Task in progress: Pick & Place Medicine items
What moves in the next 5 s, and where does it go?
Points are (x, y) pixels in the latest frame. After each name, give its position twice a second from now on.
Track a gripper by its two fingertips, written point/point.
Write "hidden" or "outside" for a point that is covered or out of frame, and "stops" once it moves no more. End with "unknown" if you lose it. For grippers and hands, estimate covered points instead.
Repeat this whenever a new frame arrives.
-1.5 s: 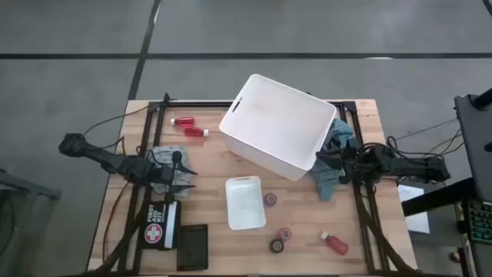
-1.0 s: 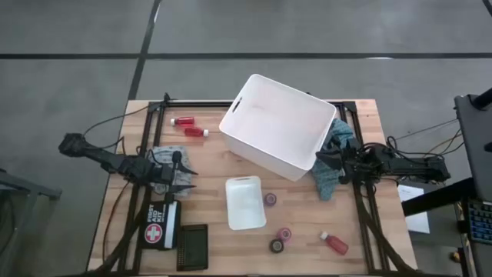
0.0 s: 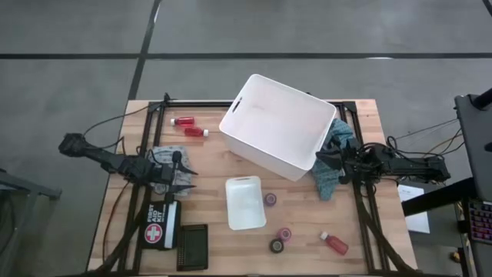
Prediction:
robot's right gripper: (316, 155)/(315, 154) (316, 155)/(315, 154) (316, 155)/(315, 154) (317, 154)/(317, 153) (327, 153)/(327, 151) (296, 175)/(296, 173) (275, 191)/(274, 190) (271, 202)/(271, 195) (269, 204)/(270, 190) (270, 204)/(272, 188) (268, 207)/(271, 191)

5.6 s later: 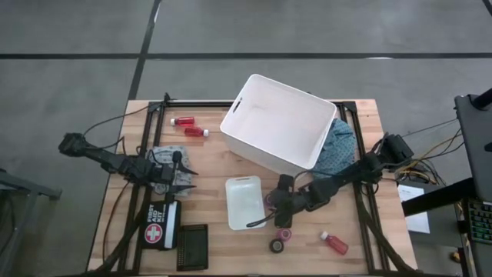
purple tape roll: (270, 199) (270, 201) (270, 201) (270, 201) (261, 215) (249, 229) (234, 240) (228, 244) stops
robot's right gripper: (269, 209)/(270, 194) (269, 207)/(270, 196) (269, 206)/(271, 196) (270, 207)/(270, 196) (263, 222)/(261, 209) (251, 236)/(249, 223) (234, 247)/(234, 234) (225, 251)/(226, 239) stops

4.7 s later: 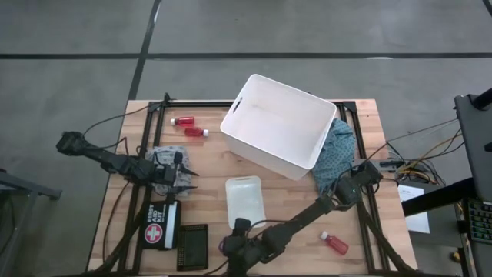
robot's right gripper: (224, 254)/(226, 240) (223, 252)/(226, 237) (222, 256)/(224, 239) outside/(217, 262) (208, 274)/(205, 255) (220, 251)/(218, 232) (260, 219)/(258, 203) (267, 215)/(265, 199) (264, 184)/(270, 170) (266, 175)/(274, 162) (266, 175)/(274, 162)

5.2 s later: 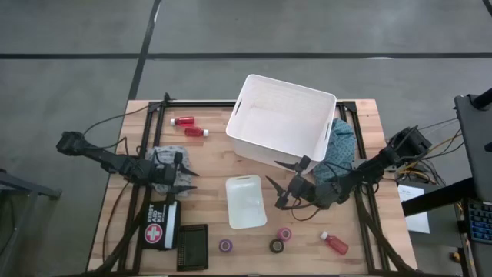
robot's left gripper: (199, 176)/(197, 187) (198, 179)/(195, 190) (215, 211)/(213, 224) (220, 230)/(218, 246) (222, 233)/(220, 253) (223, 232)/(220, 256) (226, 233)/(223, 256) (226, 232)/(225, 255) (227, 233)/(225, 253) (227, 236)/(226, 251) (227, 238)/(226, 250)

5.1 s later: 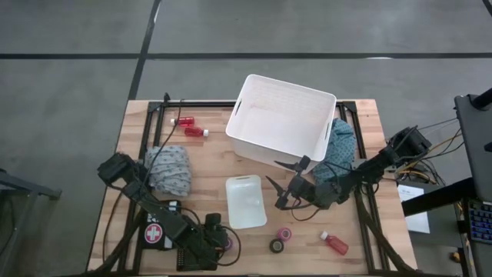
purple tape roll: (225, 244) (222, 243) (210, 235) (197, 236) stops
robot's left gripper: (227, 238)/(226, 250) (224, 238)/(222, 251) (212, 230)/(212, 244) (194, 231)/(196, 244) (195, 233)/(197, 244) (196, 230)/(199, 242) (197, 231)/(199, 243) (196, 229)/(199, 246) (196, 230)/(198, 247) (213, 219)/(215, 237) (234, 200)/(236, 217)

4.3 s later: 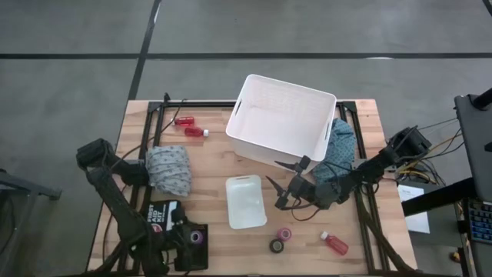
robot's left gripper: (204, 225)/(205, 244) (229, 204)/(231, 222) (234, 205)/(233, 223) (223, 199)/(219, 217) stops
robot's right gripper: (266, 175)/(274, 162) (266, 175)/(274, 162) (266, 175)/(274, 162) (266, 175)/(274, 162) (266, 175)/(274, 162) (266, 175)/(274, 162) (266, 175)/(274, 162) (264, 196)/(270, 180) (278, 224)/(280, 207) (283, 233)/(293, 223) (281, 235)/(295, 228)

